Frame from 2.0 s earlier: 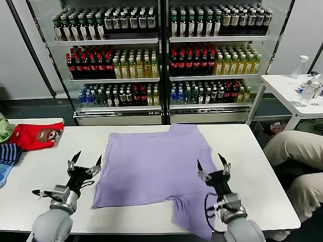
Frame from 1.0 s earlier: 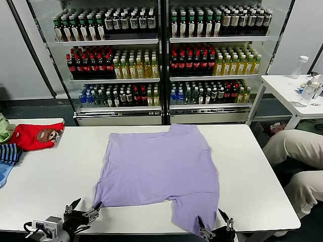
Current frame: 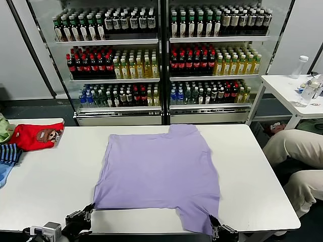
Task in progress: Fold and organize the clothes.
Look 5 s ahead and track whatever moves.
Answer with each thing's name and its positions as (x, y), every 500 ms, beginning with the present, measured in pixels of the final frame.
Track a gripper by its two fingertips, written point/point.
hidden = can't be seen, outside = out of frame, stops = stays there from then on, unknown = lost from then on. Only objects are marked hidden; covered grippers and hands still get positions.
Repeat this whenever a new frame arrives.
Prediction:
purple T-shirt: (161, 172) (155, 181) (156, 173) (156, 170) (156, 168) (156, 168) (157, 170) (157, 173) (156, 180) (154, 184) (154, 184)
robot's left gripper: (91, 205)/(93, 205) (75, 214)/(76, 214) (83, 192)/(85, 192) (94, 174)/(95, 174) (96, 169)/(99, 170) (87, 178)/(102, 179) (88, 185)/(102, 187) (95, 187)/(97, 188) (84, 202)/(88, 202) (77, 179)/(94, 181) (89, 155)/(106, 157)
robot's right gripper: (213, 219)/(212, 219) (214, 210)/(213, 210) (213, 189)/(212, 190) (208, 178)/(206, 178) (206, 175)/(200, 176) (221, 191)/(202, 194) (213, 200)/(202, 202) (213, 203)/(212, 204) (223, 207)/(216, 208) (225, 170)/(207, 172) (209, 141)/(192, 141)

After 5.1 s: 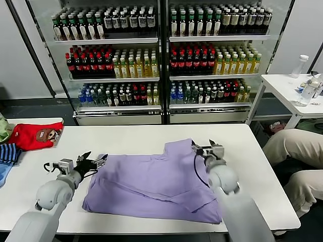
purple T-shirt: (154, 184) (154, 184) (154, 184) (154, 184) (153, 185) (152, 188) (152, 192) (152, 193) (152, 194) (152, 194) (144, 192)
robot's left gripper: (89, 153)/(106, 155) (91, 152)/(106, 155) (90, 155)/(105, 158) (98, 156)/(103, 157) (97, 154)/(98, 154) (95, 167)/(96, 167) (94, 170)/(95, 170) (89, 173)/(96, 175) (82, 180)/(100, 180) (91, 183)/(100, 183) (84, 180)/(85, 180)
robot's right gripper: (207, 140)/(190, 141) (199, 140)/(183, 140) (196, 143)/(185, 142) (191, 143)/(189, 143) (199, 143)/(197, 143) (206, 158)/(204, 158) (207, 170)/(205, 170) (216, 177)/(203, 178) (220, 180)/(199, 183) (218, 181)/(197, 184) (217, 180)/(196, 183)

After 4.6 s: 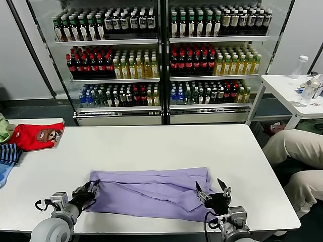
purple T-shirt: (152, 194) (142, 192) (133, 190) (130, 188) (134, 188) (133, 190) (133, 190) (130, 189) (104, 185) (67, 178) (107, 182)
robot's left gripper: (92, 183)/(98, 183) (73, 177)/(75, 177) (79, 169)/(81, 169) (130, 170)/(131, 170) (145, 164)/(153, 165) (100, 174)/(119, 174) (93, 184)/(109, 184) (106, 186)/(110, 186) (73, 170)/(75, 170) (50, 156)/(52, 156) (131, 163)/(133, 163)

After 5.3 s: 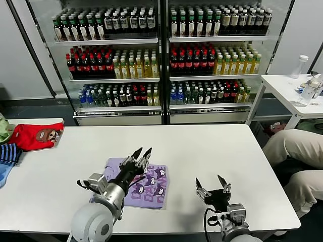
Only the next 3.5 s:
purple T-shirt: (131, 184) (131, 184) (131, 184) (145, 183) (160, 181) (166, 180) stops
robot's left gripper: (140, 150)/(149, 150) (101, 140)/(122, 143) (93, 145)/(115, 150) (92, 149)/(113, 153) (95, 145)/(116, 151) (93, 146)/(114, 151) (89, 146)/(110, 151) (85, 144)/(106, 149)
robot's right gripper: (218, 177)/(197, 180) (195, 176)/(175, 178) (170, 186)/(154, 187) (163, 184)/(158, 184) (191, 171)/(189, 171) (214, 160)/(199, 162) (235, 145)/(213, 148) (240, 139)/(219, 142)

